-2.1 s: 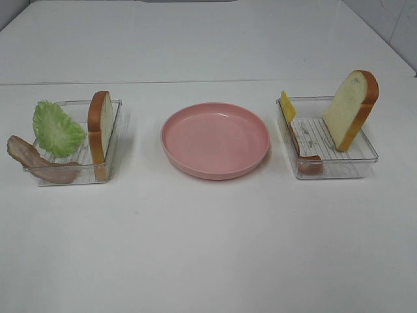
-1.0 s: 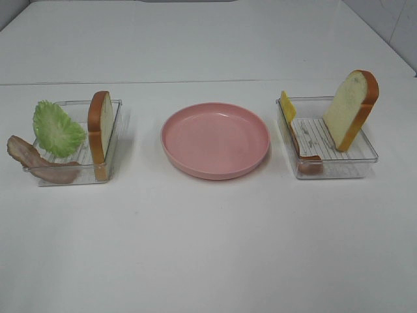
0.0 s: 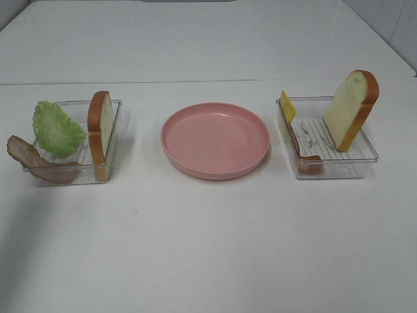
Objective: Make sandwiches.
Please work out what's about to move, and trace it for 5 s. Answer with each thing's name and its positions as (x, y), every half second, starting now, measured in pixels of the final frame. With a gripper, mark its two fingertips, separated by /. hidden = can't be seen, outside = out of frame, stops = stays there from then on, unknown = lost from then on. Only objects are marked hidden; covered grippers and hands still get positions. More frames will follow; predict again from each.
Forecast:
white bread slice: (100, 135) (100, 135) (100, 135) (100, 135) (98, 136) (97, 115) (104, 50) (168, 24) (205, 51) (215, 85) (225, 119)
black robot gripper: outside outside outside (68, 121)/(126, 123) (76, 125)/(115, 127) (84, 101)/(103, 104) (88, 32)/(105, 34) outside (186, 34)/(201, 31) (197, 72)/(212, 68) (208, 109)/(223, 104)

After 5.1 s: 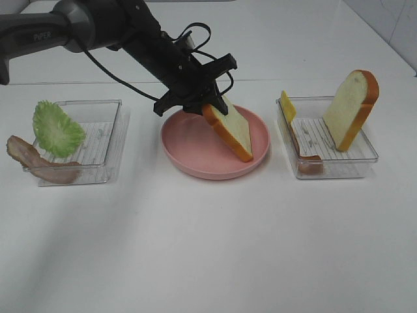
white bread slice: (228, 128) (220, 131) (218, 130) (215, 133) (212, 137) stops
green lettuce leaf: (57, 130) (57, 130) (57, 130) (57, 130) (57, 130) (57, 130) (57, 130) (57, 130) (57, 130) (57, 130) (55, 116)
black robot gripper: (211, 119)/(226, 114) (191, 130)/(238, 111) (178, 116)/(230, 96) (123, 84)/(181, 72) (67, 53)/(131, 47) (17, 47)/(70, 45) (0, 75)/(30, 69) (0, 102)/(45, 92) (10, 120)/(56, 111) (29, 122)/(54, 116) (38, 106)/(47, 103)

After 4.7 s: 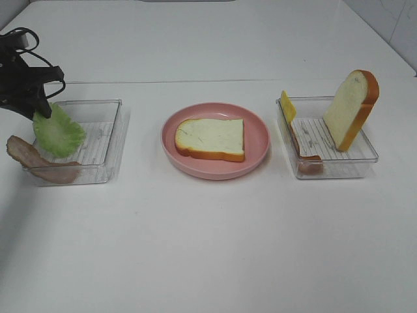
green lettuce leaf: (58, 130) (53, 109) (48, 88) (141, 67) (210, 76) (235, 110) (225, 126) (218, 132) (214, 135) stops
black robot gripper: (39, 121)/(49, 118) (38, 98)/(47, 96) (36, 76)/(44, 74) (132, 50)/(139, 49) (202, 59)/(209, 57) (225, 95)/(232, 94) (210, 112)/(217, 112) (198, 112)/(213, 112) (186, 95)/(226, 92) (168, 61)/(224, 57) (112, 45)/(174, 43)

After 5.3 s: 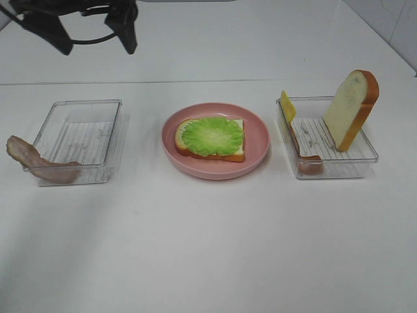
bacon strip: (41, 164) (41, 164) (41, 164) (41, 164) (41, 164) (42, 164) (43, 165) (45, 159) (34, 107) (62, 74) (136, 76)
black robot gripper: (67, 55)/(132, 53) (4, 77)/(35, 73) (0, 109)/(17, 102) (0, 129)/(30, 121) (0, 147)/(47, 139) (8, 151)/(44, 146) (19, 151)/(33, 150) (21, 144)/(29, 143) (20, 92)/(28, 92) (56, 59)/(63, 58) (133, 60)/(140, 58)

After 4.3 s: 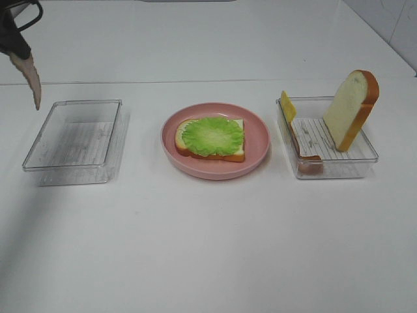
bacon strip: (27, 73) (101, 75) (176, 77) (216, 87) (217, 108) (218, 128) (212, 134) (209, 138) stops
black robot gripper: (20, 59)/(27, 59) (97, 60)/(104, 58) (174, 60)/(181, 58) (212, 73)/(220, 70) (208, 99)/(215, 97) (203, 125)/(210, 123) (185, 133)/(210, 124) (162, 123)/(202, 113) (134, 93)/(185, 87) (102, 62)/(165, 63) (18, 30)/(92, 44)

